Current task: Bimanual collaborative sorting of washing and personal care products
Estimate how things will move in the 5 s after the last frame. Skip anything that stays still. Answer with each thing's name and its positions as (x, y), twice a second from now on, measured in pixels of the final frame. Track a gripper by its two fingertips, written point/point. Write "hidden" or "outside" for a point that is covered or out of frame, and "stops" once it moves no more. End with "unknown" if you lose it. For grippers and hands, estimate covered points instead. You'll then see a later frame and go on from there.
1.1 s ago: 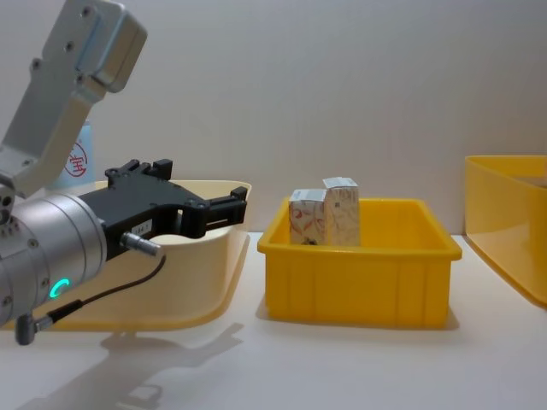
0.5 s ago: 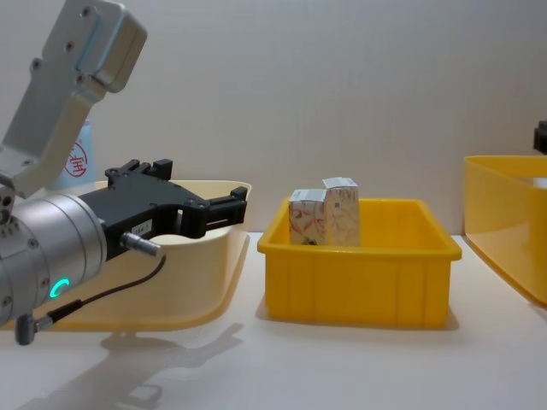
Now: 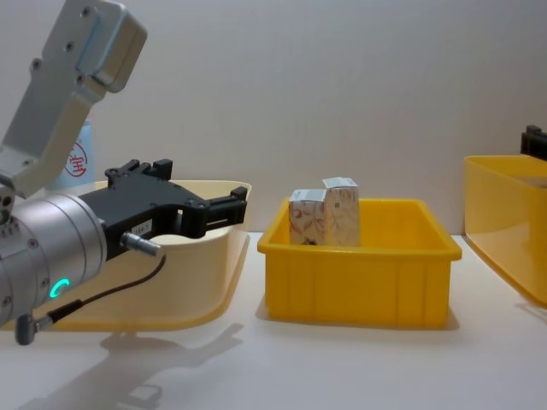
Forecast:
right gripper: (532, 135)/(545, 131) (514, 121)/(545, 117) (494, 119)/(545, 115) (478, 126)/(545, 121) (479, 165)/(545, 159) (475, 192)/(545, 185) stops

